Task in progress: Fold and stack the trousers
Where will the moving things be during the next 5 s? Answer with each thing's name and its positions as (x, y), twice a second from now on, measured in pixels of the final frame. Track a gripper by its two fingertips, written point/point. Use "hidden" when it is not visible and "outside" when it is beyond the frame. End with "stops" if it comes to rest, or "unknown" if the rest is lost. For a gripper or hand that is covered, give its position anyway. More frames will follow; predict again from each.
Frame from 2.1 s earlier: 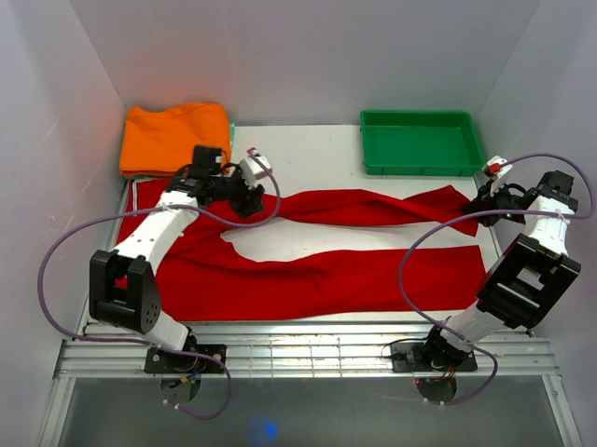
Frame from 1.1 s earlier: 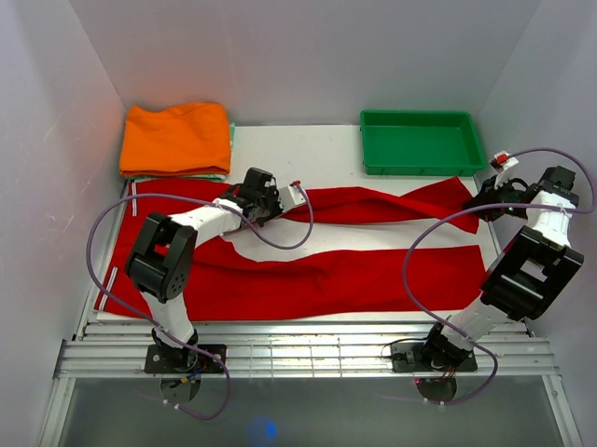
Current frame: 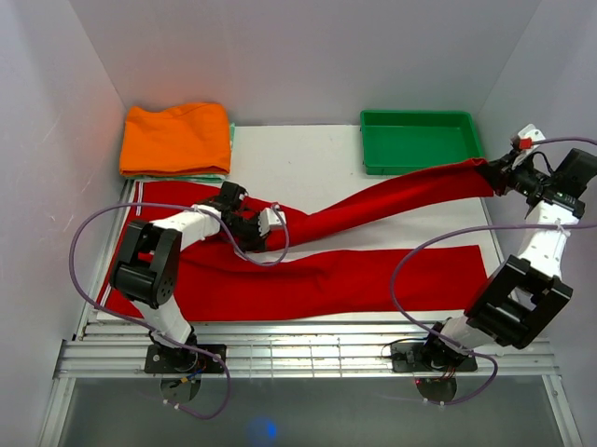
robot's left gripper: (266, 249)/(266, 249) (268, 231)/(272, 241) (260, 192)/(270, 201) (253, 178)/(270, 189) (184, 182)/(209, 189) (134, 240)/(160, 240) (131, 251)/(155, 252) (137, 254)/(138, 254) (114, 229)/(136, 232) (128, 168)/(145, 174) (150, 175)/(162, 185)
robot's right gripper: (477, 167)/(477, 167) (472, 223)/(472, 223) (477, 218)/(477, 218) (479, 211)/(504, 203) (446, 280)/(464, 272) (469, 285)/(490, 279) (483, 285)/(503, 279) (480, 273)/(500, 266) (489, 237)/(507, 229) (454, 211)/(466, 203) (446, 232)/(454, 225)

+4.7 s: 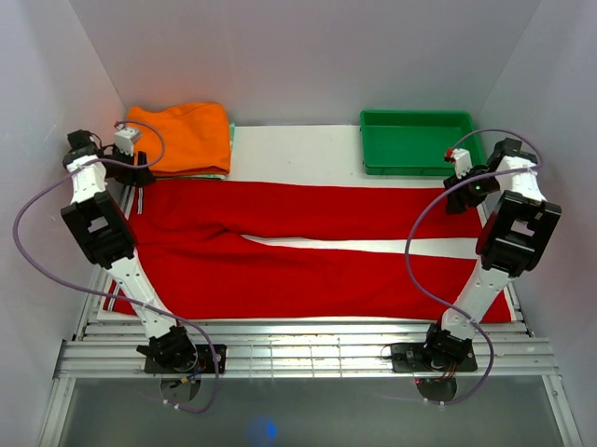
red trousers: (293, 250) (293, 250) (296, 253) (297, 255) (297, 255) (298, 256) (296, 254) (288, 267) (288, 276) (293, 255) (292, 248)
robot's left gripper: (140, 174)/(155, 180) (151, 176)/(162, 187) (159, 189)/(161, 193) (160, 194)/(161, 197) (160, 195)/(161, 198) (160, 196)/(161, 199) (148, 182)/(150, 184) (108, 213)/(112, 216) (143, 293)/(145, 295) (143, 257)/(145, 258) (119, 242)/(133, 255)
robot's right gripper: (446, 213)/(457, 206) (447, 234)/(453, 227) (452, 243)/(456, 235) (456, 204)/(463, 186) (450, 216)/(453, 200) (450, 213)/(450, 213) (471, 184)/(471, 184) (490, 239)/(490, 239) (476, 307)/(476, 307) (467, 278)/(467, 278) (486, 279)/(496, 257)

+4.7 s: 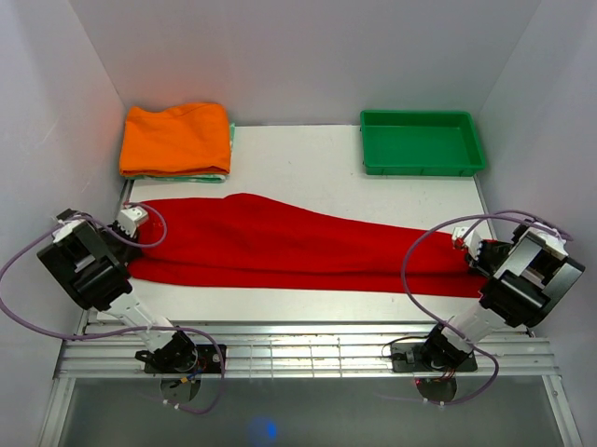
robot's left gripper: (140, 253)/(141, 254) (104, 232)/(125, 247) (92, 233)/(117, 233) (90, 237)/(116, 233) (86, 241)/(113, 235) (85, 242)/(112, 236) (86, 245)/(111, 237) (112, 247)/(127, 241) (123, 253)/(132, 249) (125, 249)/(131, 245) (124, 247)/(132, 242)
robot's right gripper: (469, 272)/(469, 272) (505, 265)/(517, 242) (493, 263)/(514, 262) (497, 272)/(514, 281) (488, 276)/(501, 286) (485, 279)/(497, 289) (487, 284)/(487, 284) (485, 282)/(485, 282) stops

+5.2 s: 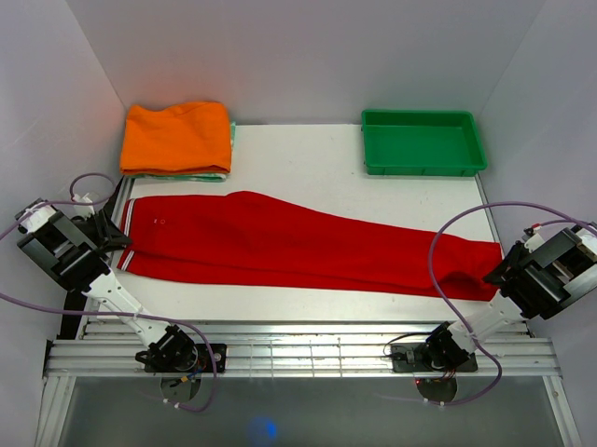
red trousers: (292, 248) (294, 247) (297, 247) (303, 248) (308, 252) (308, 257) (304, 261) (305, 266) (302, 262) (303, 252) (303, 252)
robot's left gripper: (124, 247)/(131, 242) (124, 242)/(130, 238) (121, 226)/(121, 226) (117, 228)/(117, 228) (130, 265)/(130, 265) (112, 232)/(112, 232) (126, 266)/(126, 266) (130, 273)/(130, 273) (130, 269)/(130, 269) (129, 266)/(133, 262) (110, 205)/(129, 210)
robot's right gripper: (482, 281)/(482, 281) (482, 280)/(482, 280) (499, 260)/(499, 260) (510, 259)/(510, 259) (516, 263)/(516, 263) (511, 260)/(511, 260) (508, 295)/(508, 295) (506, 304)/(506, 304) (500, 288)/(500, 288) (500, 279)/(500, 279) (502, 262)/(502, 262)

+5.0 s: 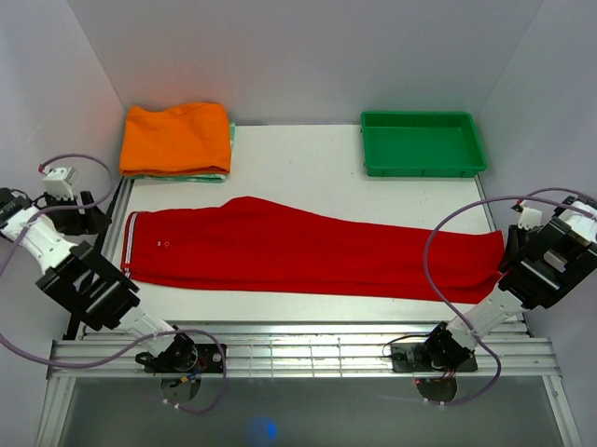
robot's left gripper: (90, 219)/(112, 220) (182, 259)/(184, 259) stops
robot's right gripper: (499, 269)/(499, 269) (510, 245)/(510, 245) (522, 273)/(522, 273) (504, 293)/(504, 293) (498, 280)/(498, 280) (511, 265)/(511, 265) (496, 273)/(512, 275) (492, 265)/(503, 271) (490, 268)/(507, 277) (486, 264)/(486, 264) (498, 249)/(498, 249)

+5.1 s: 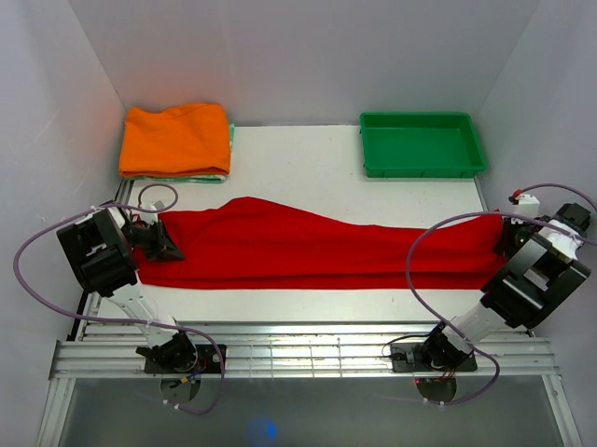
robot's left gripper: (183, 259)/(183, 259) (183, 259)/(183, 258) (183, 259)/(184, 258) (176, 250)/(188, 250) (164, 244)/(176, 255) (171, 262)/(182, 268) (187, 239)/(194, 251) (213, 245)/(216, 261) (212, 251)/(215, 267) stops
robot's right gripper: (497, 251)/(497, 251) (493, 262)/(493, 262) (498, 269)/(498, 269) (487, 271)/(516, 271) (393, 230)/(399, 219) (370, 261)/(373, 255) (364, 244)/(368, 231) (352, 274)/(353, 262) (351, 272)/(353, 255) (347, 263)/(348, 254) (352, 270)/(352, 261)

